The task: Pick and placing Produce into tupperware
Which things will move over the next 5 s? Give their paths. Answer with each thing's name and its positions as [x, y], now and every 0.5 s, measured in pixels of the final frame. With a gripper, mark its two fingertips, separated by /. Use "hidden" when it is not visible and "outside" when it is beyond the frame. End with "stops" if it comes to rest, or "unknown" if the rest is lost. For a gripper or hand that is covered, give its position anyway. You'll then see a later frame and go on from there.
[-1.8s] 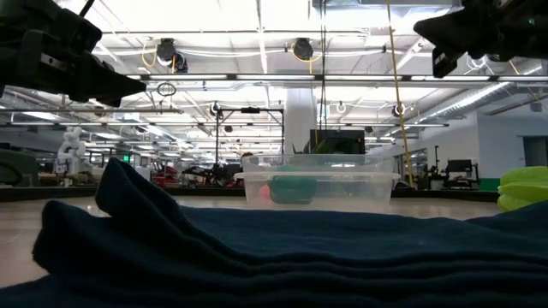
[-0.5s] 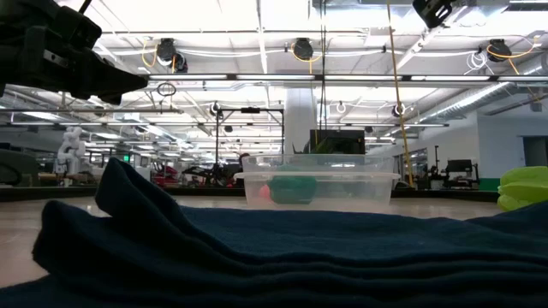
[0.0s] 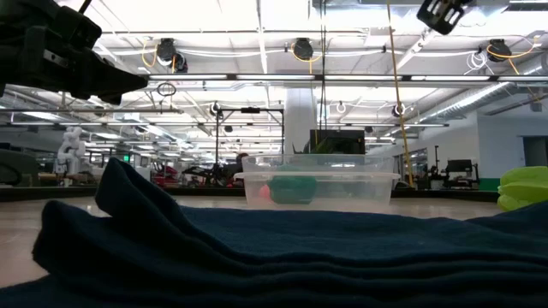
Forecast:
green toy starfruit: [539, 190] [539, 190] [539, 190] [539, 190] [539, 190] [539, 190] [539, 190] [535, 189] [533, 185] [531, 179] [518, 138]
robot's right gripper: outside [463, 51]/[463, 51] [496, 63]/[496, 63] [501, 64]/[499, 74] outside/[533, 127] outside/[528, 170] [546, 179]/[513, 195] outside/[518, 221] outside/[518, 225] [546, 214]/[519, 217] [518, 152]/[499, 169]

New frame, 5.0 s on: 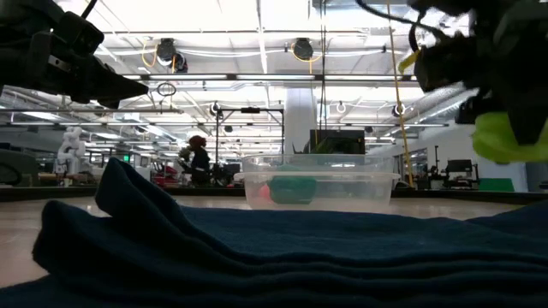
green toy starfruit: [518, 138] [494, 81] [484, 82] [432, 83] [387, 82] [355, 98] [326, 104] [320, 124] [323, 129] [328, 138] [331, 151]
robot's right gripper: [518, 152]/[499, 169] [490, 85]/[469, 112] [487, 94]/[469, 118] [435, 92]/[418, 114] [389, 92]/[377, 112] [357, 108]/[346, 124] [327, 116]/[316, 125] [319, 138]/[306, 144] [319, 137]/[309, 146] [323, 149]/[311, 157] [326, 169]/[318, 176]

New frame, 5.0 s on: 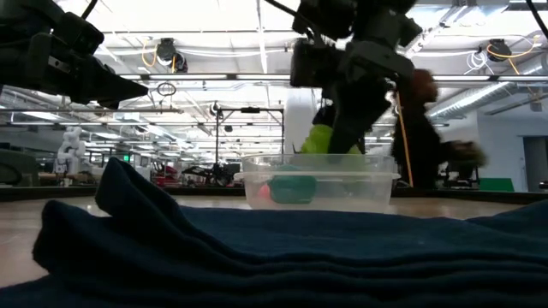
green toy starfruit: [331, 151] [334, 154] [336, 157] [337, 158] [336, 159] [336, 160] [342, 177] [340, 176] [342, 180] [346, 184] [346, 185]
robot's right gripper: [326, 169]/[318, 176] [333, 176]/[319, 180] [336, 177]/[316, 179] [335, 177]/[313, 177] [341, 179]/[319, 180] [335, 180]/[314, 179] [341, 198]/[319, 197] [339, 197]/[317, 196] [343, 197]/[320, 197] [344, 197]/[318, 197] [341, 182]/[316, 183]

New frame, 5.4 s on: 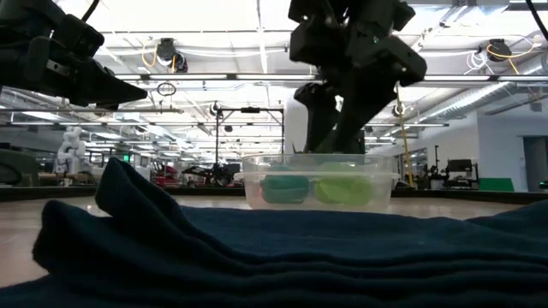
robot's left gripper: [145, 95]/[145, 94] [145, 95]/[145, 95] [146, 93]/[145, 93] [146, 87]/[146, 87] [147, 80]/[146, 80] [148, 80]/[148, 80] [149, 80]/[149, 80] [149, 80]/[149, 80] [149, 80]/[149, 80] [149, 82]/[149, 82] [153, 87]/[153, 86]
robot's right gripper: [332, 151]/[309, 154] [323, 146]/[315, 147] [321, 136]/[321, 136] [331, 77]/[331, 78] [374, 50]/[374, 50] [390, 59]/[390, 59] [405, 75]/[405, 75] [419, 63]/[419, 63] [428, 61]/[428, 61] [427, 69]/[427, 69] [427, 67]/[427, 67]

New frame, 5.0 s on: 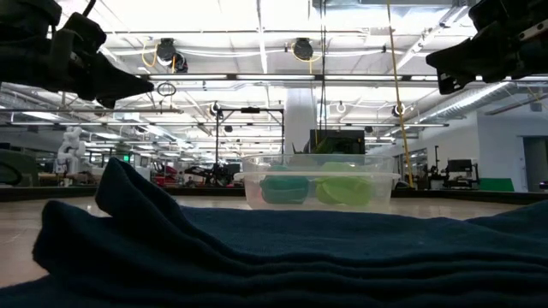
robot's left gripper: [153, 87]/[153, 86] [175, 72]/[175, 72] [205, 54]/[205, 54] [224, 71]/[224, 70] [246, 108]/[246, 107] [262, 121]/[262, 120] [271, 150]/[270, 149] [271, 158]/[270, 155] [274, 157]/[273, 153] [277, 163]/[276, 161] [280, 171]/[279, 169]

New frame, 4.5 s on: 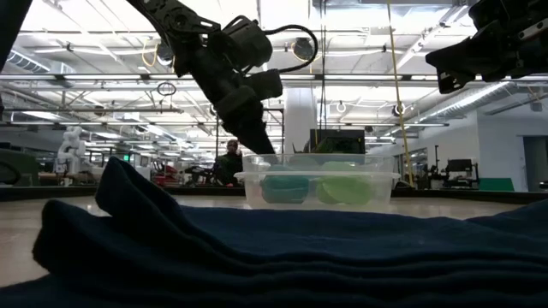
robot's left gripper: [277, 163]/[276, 161] [280, 171]/[279, 169] [288, 163]/[287, 161] [280, 161]/[282, 160] [275, 168]/[277, 167] [274, 182]/[274, 182] [278, 181]/[277, 182] [286, 176]/[285, 175] [283, 178]/[271, 184] [288, 181]/[272, 189] [290, 196]/[274, 206]

